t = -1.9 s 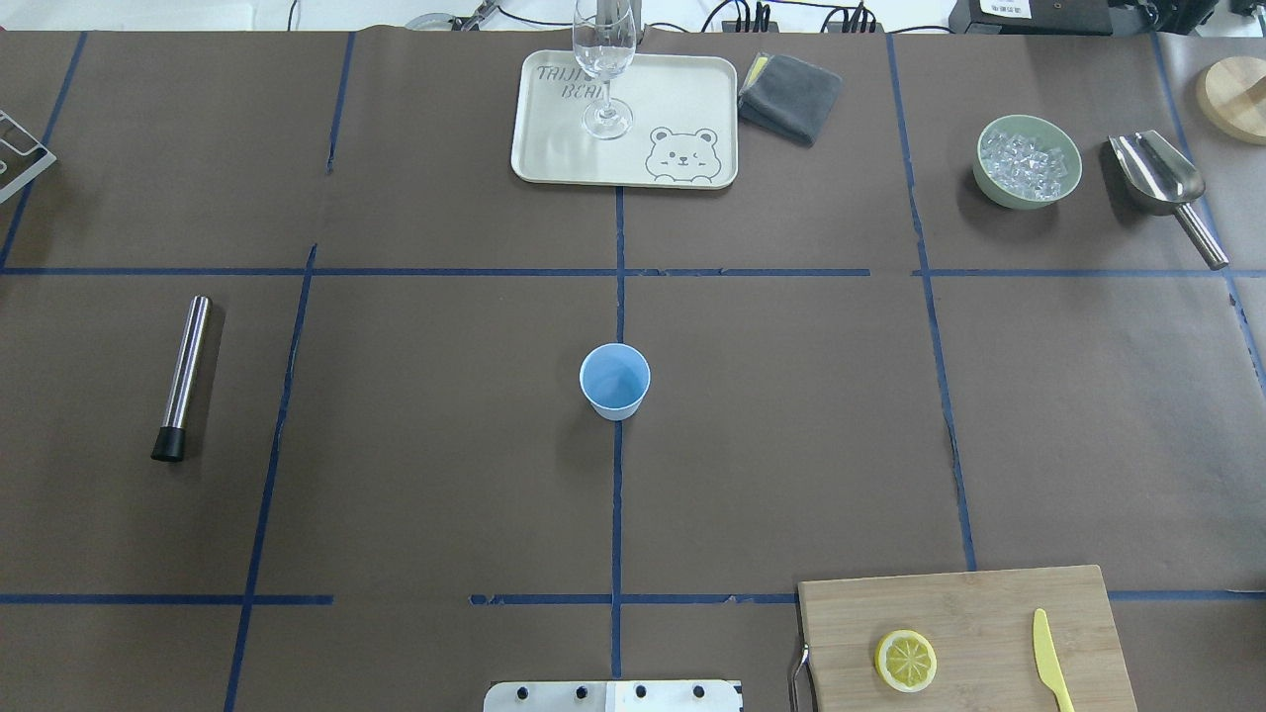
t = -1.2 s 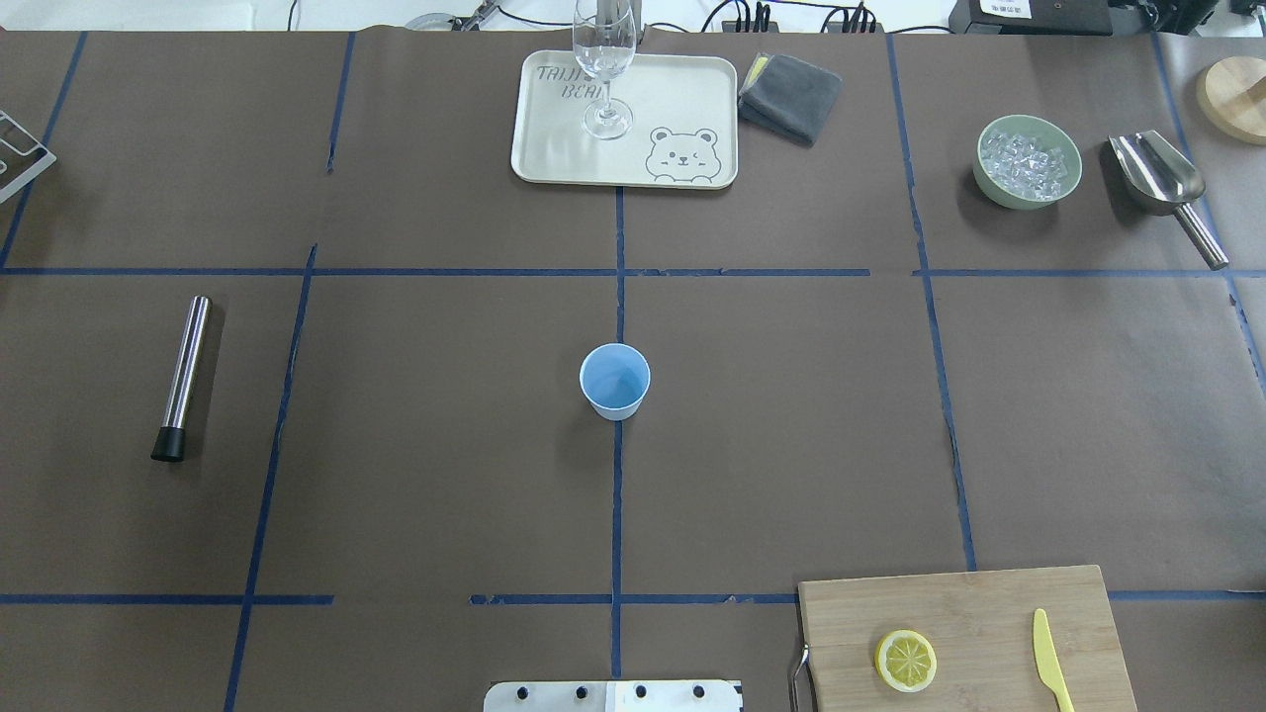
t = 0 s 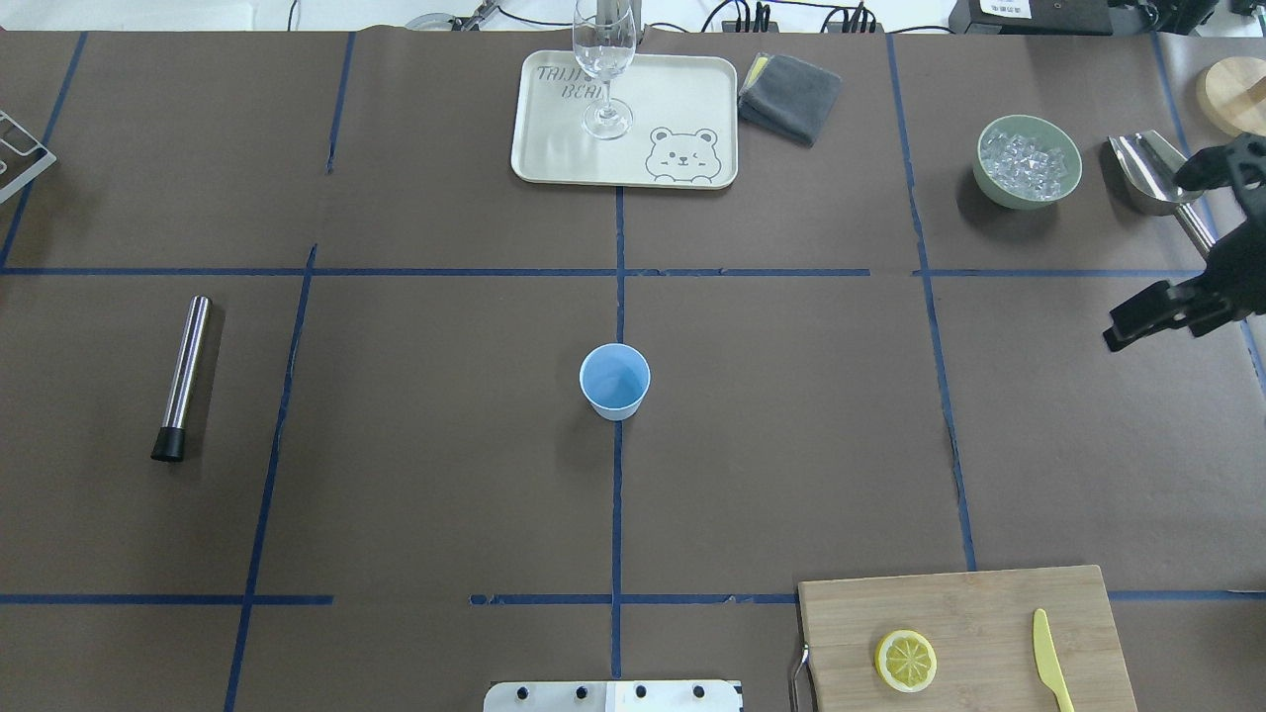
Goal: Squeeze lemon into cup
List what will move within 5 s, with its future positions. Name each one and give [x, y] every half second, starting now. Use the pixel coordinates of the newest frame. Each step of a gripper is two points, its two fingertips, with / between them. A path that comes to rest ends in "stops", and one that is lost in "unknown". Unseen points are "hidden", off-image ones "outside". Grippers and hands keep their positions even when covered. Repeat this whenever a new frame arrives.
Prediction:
yellow lemon slice: [906, 661] [906, 661] [906, 661] [906, 661] [906, 661] [906, 661] [907, 658] [901, 642] [835, 549] [768, 455] [711, 406]
robot's right gripper: [1111, 343]/[1188, 329] [933, 476]/[1011, 468] [862, 613]/[945, 613] [866, 657]/[949, 661] [869, 658]/[951, 663] [876, 657]/[937, 661] [880, 656]/[929, 660] [886, 646]/[932, 650] [861, 578]/[907, 587] [758, 453]/[802, 468] [660, 355]/[704, 374]

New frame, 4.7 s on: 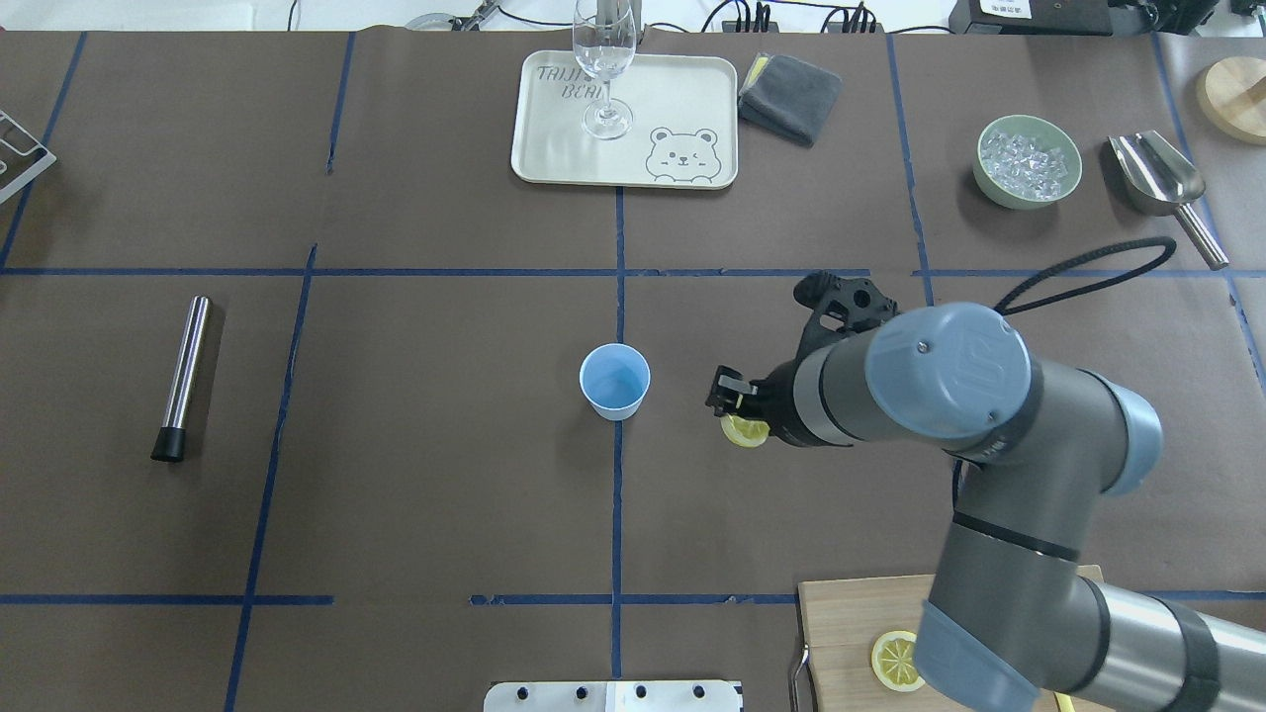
yellow lemon slice: [746, 423] [693, 397] [640, 371] [623, 378] [620, 385] stops
robot's left gripper: outside outside outside outside outside outside outside [45, 285]/[113, 285] [151, 318]/[216, 320] [166, 333]/[221, 336] [175, 337]/[211, 339]
robot's right gripper: [721, 410]/[766, 427] [634, 341]/[678, 361] [613, 348]/[658, 368] [603, 365]/[648, 386] [599, 368]/[650, 391] [592, 363]/[660, 393] [692, 323]/[766, 352] [881, 305]/[958, 313] [928, 312]/[1005, 314] stops

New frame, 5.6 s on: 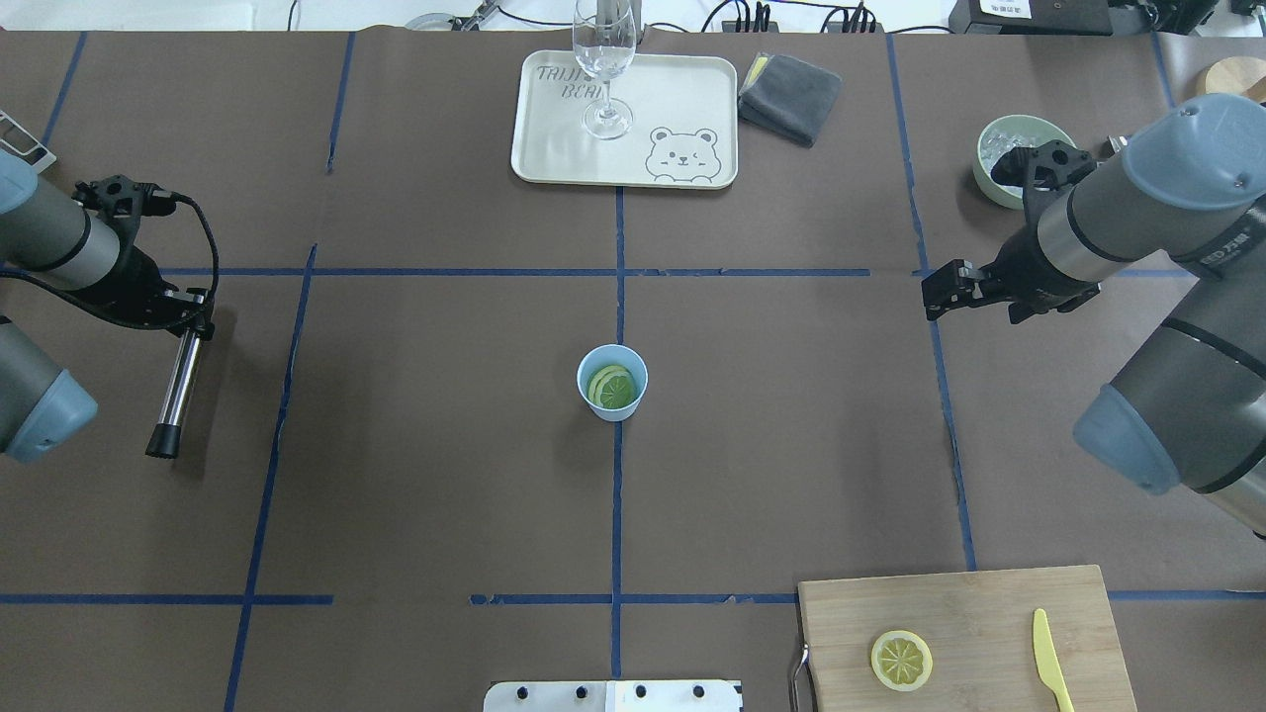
steel muddler with black tip: [180, 376] [228, 312] [368, 249] [485, 223] [579, 213] [588, 250] [597, 287] [601, 301] [605, 314] [608, 302] [611, 265]
robot's left gripper: [190, 333]/[210, 334] [234, 266]/[255, 269] [384, 186]/[406, 193] [522, 142]/[545, 154] [572, 159]/[598, 169] [583, 219]/[608, 228] [590, 240]/[614, 249] [599, 251]/[623, 260] [601, 269]/[624, 279] [602, 275]/[625, 285] [616, 248]/[641, 259]
robot's right gripper: [930, 315]/[1007, 317] [928, 312]/[1004, 314] [933, 306]/[1010, 309] [949, 299]/[1026, 303] stops

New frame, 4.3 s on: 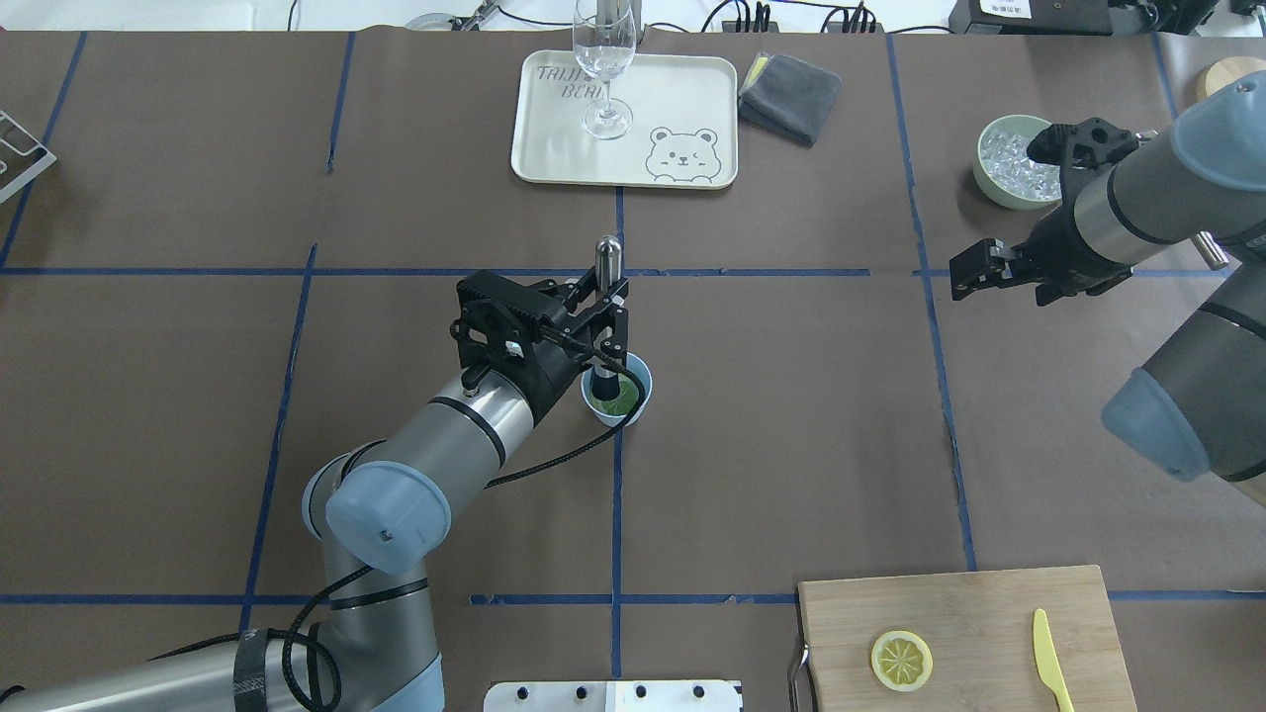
steel muddler with black tip: [607, 320] [610, 283] [612, 245] [583, 205] [424, 206] [232, 268] [142, 355] [149, 378] [156, 400] stops
robot's left gripper: [602, 274]/[625, 283] [607, 271]/[630, 280] [617, 207]/[643, 219] [582, 153]/[608, 166] [435, 150]/[458, 164] [215, 211]/[238, 221] [143, 318]/[166, 319] [158, 354]/[180, 351] [159, 354]/[181, 355] [160, 355]/[182, 357] [167, 358]/[190, 360]
robot's right gripper: [956, 295]/[1033, 299] [956, 295]/[1034, 299] [957, 295]/[1035, 299] [958, 295]/[1036, 299] [960, 296]/[1038, 300] [967, 301]/[1045, 305] [970, 304]/[1049, 308] stops

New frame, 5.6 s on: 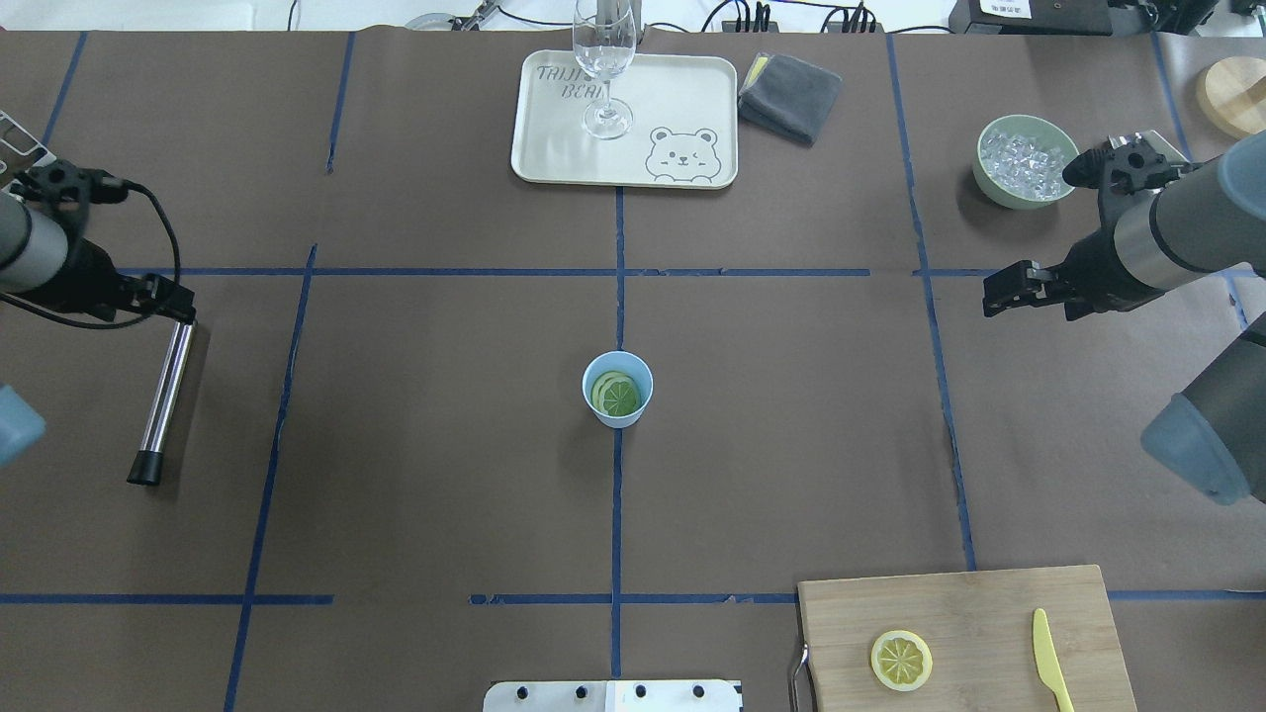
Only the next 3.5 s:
robot's left gripper: [117, 318]/[190, 323] outside/[44, 264] outside outside outside outside outside outside
robot's right gripper: [988, 310]/[1063, 313] [1049, 289]/[1125, 288] [1180, 260]/[1254, 256] [1257, 253]/outside outside outside stops

